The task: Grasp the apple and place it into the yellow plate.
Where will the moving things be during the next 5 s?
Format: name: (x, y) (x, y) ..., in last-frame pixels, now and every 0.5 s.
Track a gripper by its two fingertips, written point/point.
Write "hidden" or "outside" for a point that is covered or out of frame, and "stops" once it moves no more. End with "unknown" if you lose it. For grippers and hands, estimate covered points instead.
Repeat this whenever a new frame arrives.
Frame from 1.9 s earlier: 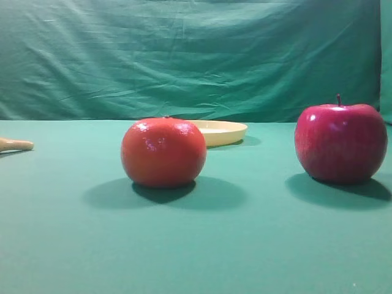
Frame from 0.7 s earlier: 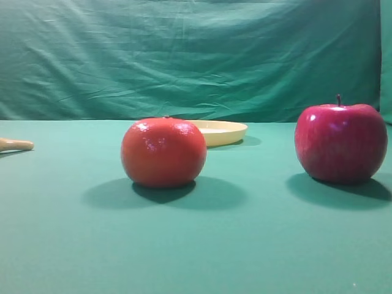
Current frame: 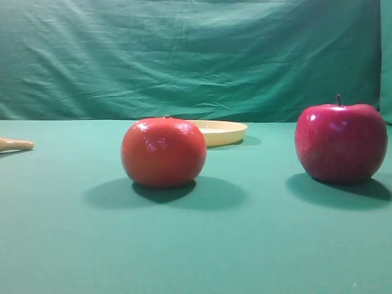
red apple: (341, 144) (341, 144) (341, 144) (341, 144) (341, 144) (341, 144) (341, 144) (330, 128) (315, 103) (299, 79) (245, 56)
black robot gripper: outside outside outside outside (383, 24)/(391, 31) (362, 42)/(391, 48) (335, 52)/(384, 64) (313, 61)/(368, 71) (294, 72)/(349, 77) (274, 82)/(328, 80) (225, 55)/(267, 61)

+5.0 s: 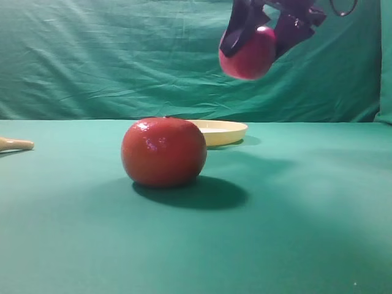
red apple: (247, 53) (222, 91) (208, 103) (203, 113) stops
black robot gripper: (227, 51)/(269, 58) (205, 92)/(242, 95) (192, 106)/(228, 104) (193, 110)/(225, 108) (209, 53)/(237, 57) (249, 22)/(257, 24) outside outside outside outside outside

